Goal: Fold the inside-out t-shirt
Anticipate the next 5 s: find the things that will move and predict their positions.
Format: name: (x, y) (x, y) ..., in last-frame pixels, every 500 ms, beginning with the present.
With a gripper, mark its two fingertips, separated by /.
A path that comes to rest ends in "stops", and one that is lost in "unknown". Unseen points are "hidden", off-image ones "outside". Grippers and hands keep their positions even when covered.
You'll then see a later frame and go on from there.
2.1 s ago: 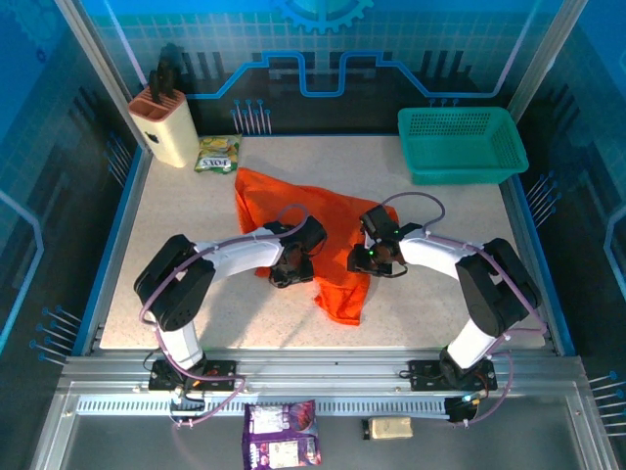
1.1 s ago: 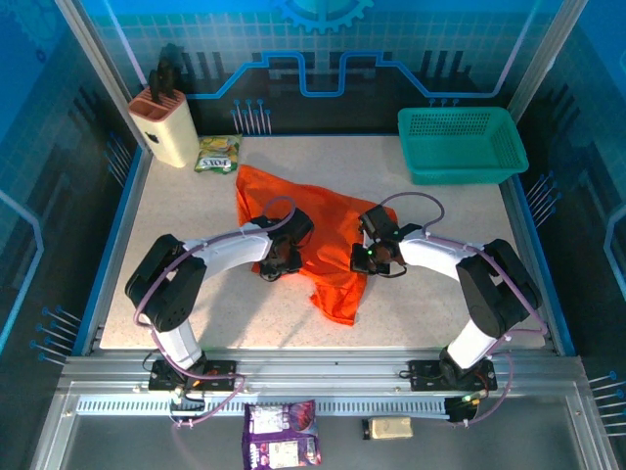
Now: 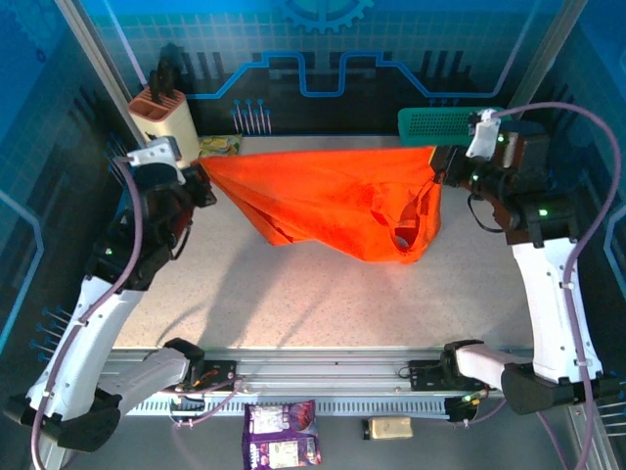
orange t-shirt: (335, 196) (339, 243) (343, 252) (343, 252) (342, 248) (336, 226) (337, 182) (334, 201) (334, 208) stops
robot's left gripper: (198, 168)/(198, 168) (244, 198)/(245, 198) (255, 227)/(255, 227) (255, 227)/(256, 227) (255, 227)/(256, 227) (237, 145)/(237, 144) (212, 136)/(212, 135) (224, 263)/(232, 259) (270, 261)/(280, 258) (275, 264)/(284, 260) (271, 271)/(278, 268)
robot's right gripper: (434, 153)/(434, 153) (402, 201)/(409, 203) (352, 253)/(366, 247) (353, 258)/(367, 252) (362, 256)/(363, 255) (402, 150)/(402, 150) (441, 142)/(441, 142) (404, 240)/(404, 240) (400, 238)/(400, 238) stops

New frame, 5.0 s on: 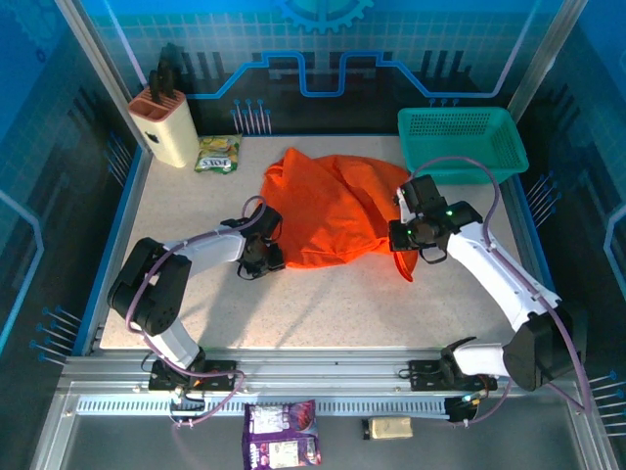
orange t-shirt: (333, 209) (324, 197) (316, 167) (409, 178) (361, 165) (319, 173) (324, 246) stops
robot's left gripper: (271, 271)/(278, 268) (258, 228)/(259, 228) (179, 104)/(179, 104) (188, 97)/(189, 97) (228, 128)/(230, 126) (234, 164)/(240, 160) (275, 247)/(281, 242) (307, 299)/(317, 295) (309, 307)/(323, 302) (310, 308)/(327, 303) (321, 305)/(324, 304)
robot's right gripper: (396, 239)/(396, 239) (405, 222)/(405, 222) (412, 128)/(412, 128) (482, 89)/(482, 89) (398, 103)/(398, 103) (405, 102)/(405, 102) (401, 206)/(401, 206) stops

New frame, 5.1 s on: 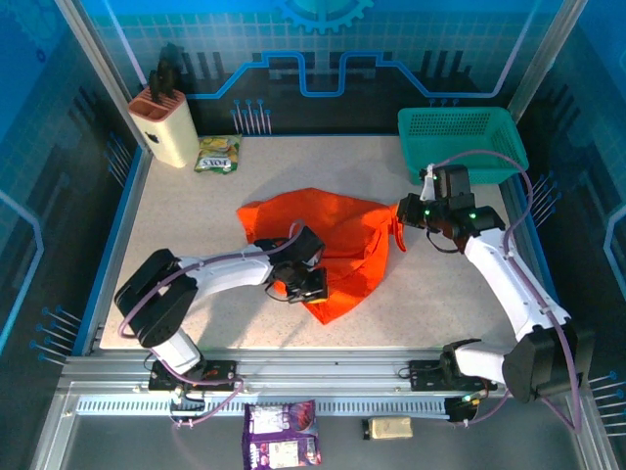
orange t-shirt: (323, 245) (338, 199) (354, 153) (368, 189) (322, 195) (316, 218) stops
robot's left gripper: (323, 299)/(324, 299) (294, 190)/(295, 190) (214, 94)/(214, 94) (223, 122)/(224, 123) (212, 99)/(213, 99) (233, 143)/(237, 142) (237, 189)/(246, 187) (236, 266)/(244, 262) (238, 265)/(248, 261) (241, 263)/(241, 263) (241, 263)/(241, 263)
robot's right gripper: (400, 209)/(400, 209) (433, 160)/(433, 160) (494, 94)/(494, 94) (503, 100)/(503, 100) (432, 86)/(432, 86) (374, 125)/(383, 125) (369, 193)/(379, 193) (372, 231)/(382, 231) (375, 236)/(384, 237) (377, 248)/(386, 248) (376, 271)/(389, 273)

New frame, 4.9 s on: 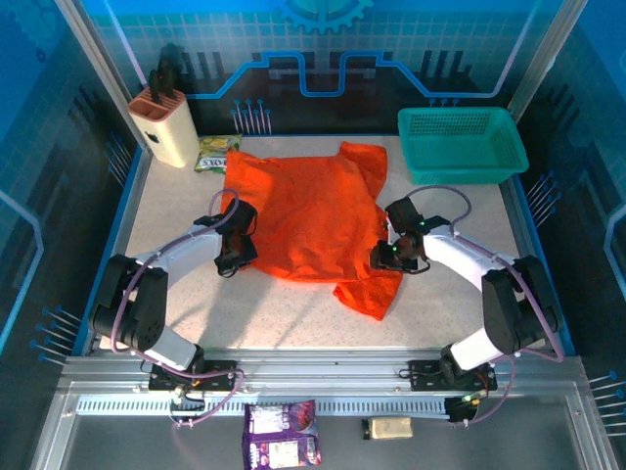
orange t-shirt: (314, 220) (314, 220) (318, 216) (329, 198) (321, 210) (328, 231) (328, 231) (328, 231) (328, 231) (327, 229) (324, 225)
robot's left gripper: (241, 263)/(241, 263) (240, 262)/(240, 262) (235, 250)/(235, 250) (202, 186)/(203, 185) (223, 194)/(224, 194) (239, 281)/(239, 281) (238, 274)/(244, 269) (241, 287)/(248, 282) (243, 291)/(250, 287) (249, 291)/(249, 291) (232, 251)/(232, 251)
robot's right gripper: (375, 265)/(388, 267) (390, 285)/(404, 287) (405, 264)/(405, 264) (442, 221)/(442, 221) (444, 224)/(444, 224) (440, 242)/(440, 242) (437, 238)/(437, 238) (434, 238)/(434, 238) (434, 237)/(434, 237) (434, 237)/(434, 237) (422, 233)/(423, 233)

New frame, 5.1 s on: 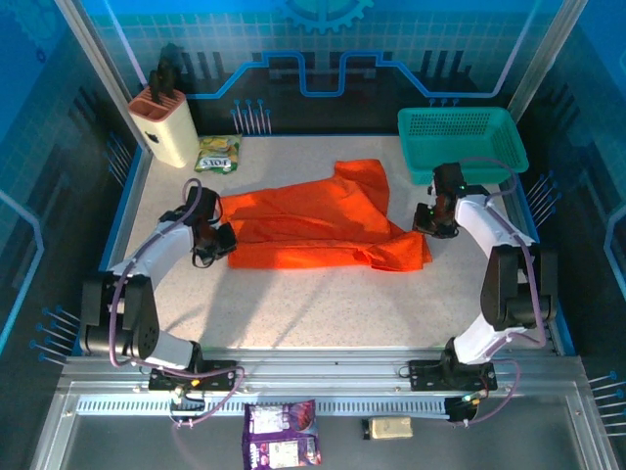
orange t-shirt: (324, 224) (324, 224) (324, 224) (324, 224) (324, 224) (324, 224) (324, 223) (325, 222) (326, 221) (328, 219) (327, 189)
robot's left gripper: (230, 251)/(231, 250) (229, 250)/(230, 250) (230, 251)/(230, 251) (229, 249)/(230, 249) (230, 247)/(230, 247) (230, 247)/(230, 246) (230, 246)/(230, 246) (229, 230)/(229, 230) (233, 229)/(233, 229) (236, 219)/(236, 218) (224, 170)/(224, 170)
robot's right gripper: (418, 229)/(424, 231) (419, 262)/(429, 264) (414, 264)/(422, 272) (411, 259)/(418, 269) (411, 260)/(416, 268) (413, 262)/(416, 266) (415, 261)/(415, 261) (420, 241)/(420, 241) (415, 231)/(415, 231) (420, 223)/(420, 223) (447, 157)/(447, 157)

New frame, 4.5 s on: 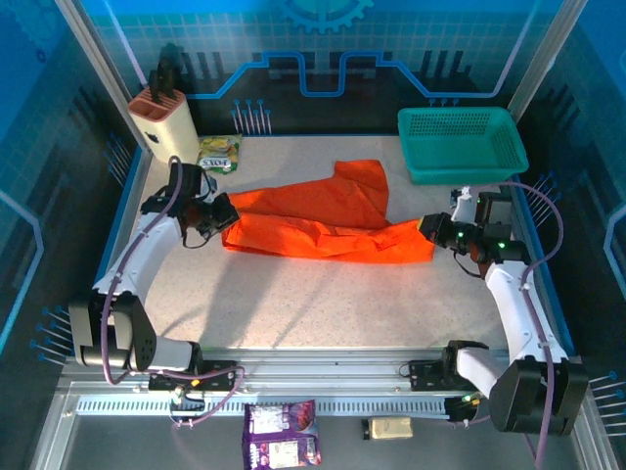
orange t-shirt: (328, 219) (327, 189) (350, 161) (342, 160) (324, 166) (315, 199) (310, 223) (301, 156) (317, 192) (310, 227) (302, 251)
robot's left gripper: (236, 219)/(236, 219) (225, 172)/(225, 172) (172, 123)/(172, 122) (133, 78)/(133, 78) (122, 91)/(122, 91) (146, 108)/(147, 107) (204, 163)/(205, 162) (158, 126)/(158, 126) (127, 128)/(127, 127) (171, 142)/(172, 142) (193, 182)/(202, 172)
robot's right gripper: (419, 224)/(419, 224) (447, 159)/(447, 159) (496, 88)/(496, 88) (492, 75)/(492, 75) (515, 92)/(515, 92) (473, 74)/(473, 74) (399, 139)/(399, 139) (436, 93)/(436, 93) (495, 98)/(495, 98) (408, 111)/(408, 111) (366, 149)/(378, 153)

